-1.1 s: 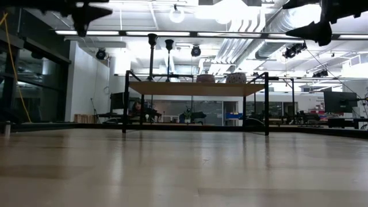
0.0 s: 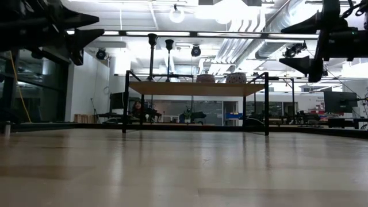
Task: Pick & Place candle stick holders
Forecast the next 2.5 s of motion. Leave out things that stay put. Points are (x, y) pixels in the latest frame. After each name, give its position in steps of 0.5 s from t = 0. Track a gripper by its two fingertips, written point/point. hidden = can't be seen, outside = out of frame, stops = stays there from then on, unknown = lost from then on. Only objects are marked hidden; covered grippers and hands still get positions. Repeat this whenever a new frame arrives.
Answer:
robot's left gripper: (104, 33)/(100, 23) (106, 43)/(103, 34) (107, 51)/(106, 42) (105, 66)/(105, 59) (102, 78)/(102, 71) (102, 78)/(102, 72)
robot's right gripper: (280, 32)/(278, 59) (281, 46)/(279, 69) (280, 51)/(278, 71) (278, 56)/(278, 76) stops

